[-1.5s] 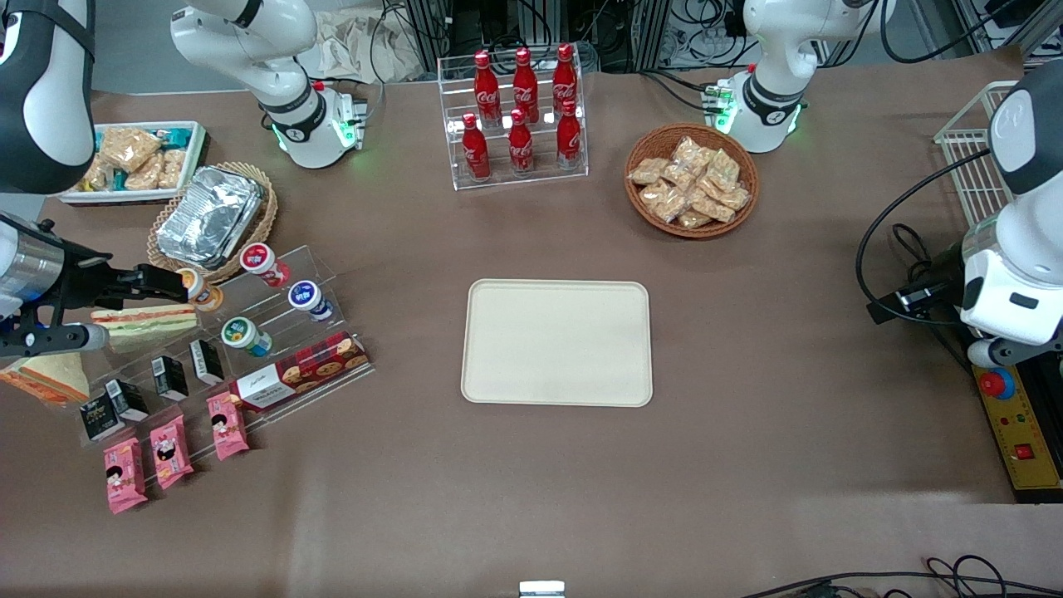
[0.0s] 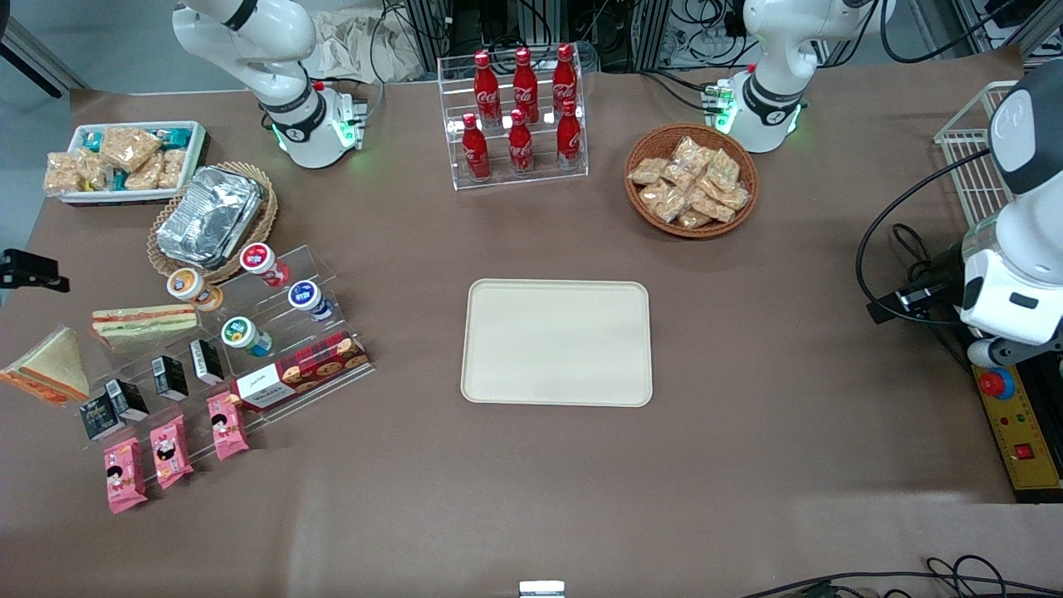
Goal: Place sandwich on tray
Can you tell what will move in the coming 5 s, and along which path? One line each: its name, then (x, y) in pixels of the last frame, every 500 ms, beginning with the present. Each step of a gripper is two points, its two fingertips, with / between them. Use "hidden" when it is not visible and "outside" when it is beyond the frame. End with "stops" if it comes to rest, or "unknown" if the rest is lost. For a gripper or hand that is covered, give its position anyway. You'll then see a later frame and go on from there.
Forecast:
triangular wrapped sandwich: (48, 369) (48, 369) (48, 369) (49, 369) (53, 370) (58, 368) (45, 353) (91, 349) (236, 350) (381, 369) (469, 387)
gripper: (4, 302)/(67, 287) outside/(37, 320) outside/(25, 338) outside/(44, 350) (26, 374)/(74, 352) (42, 370)/(63, 360) (12, 353)/(34, 340) (53, 347)/(68, 335) (217, 340)/(228, 326) (348, 375)/(356, 361) (472, 381)/(476, 368)

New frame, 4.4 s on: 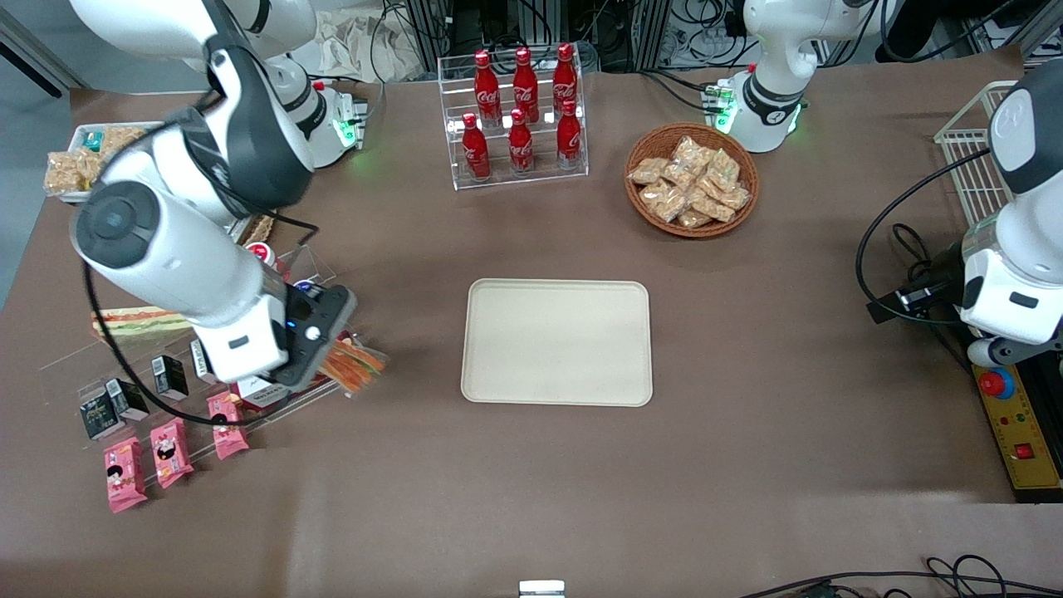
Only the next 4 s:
triangular wrapped sandwich: (349, 362) (462, 387) (488, 385) (515, 384) stops
gripper: (323, 362)/(332, 348) (438, 385)/(444, 371) (510, 370)/(513, 357) (515, 387)/(519, 370) (512, 399)/(518, 370) (468, 414)/(486, 367) (351, 406)/(384, 358) (257, 381)/(308, 344) (180, 353)/(238, 328)

